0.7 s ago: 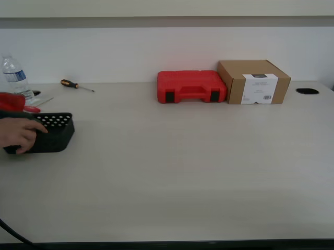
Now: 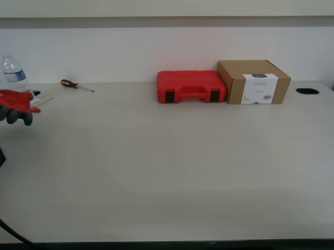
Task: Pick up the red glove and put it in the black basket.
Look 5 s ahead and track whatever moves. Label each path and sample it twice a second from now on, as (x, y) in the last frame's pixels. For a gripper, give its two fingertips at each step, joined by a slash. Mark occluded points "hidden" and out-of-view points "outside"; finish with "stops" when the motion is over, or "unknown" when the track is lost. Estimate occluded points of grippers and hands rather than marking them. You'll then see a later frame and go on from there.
red and black glove: (13, 106) (16, 122) (20, 138) (22, 148) (22, 148) (22, 148) (22, 148) (22, 148) (23, 148) (24, 147) (26, 144)
robot gripper: outside outside outside outside outside (9, 39)/(2, 35) (14, 94)/(1, 89) (20, 113)/(1, 111) (26, 124)/(2, 126) (29, 130)/(7, 132) (31, 134)/(16, 133)

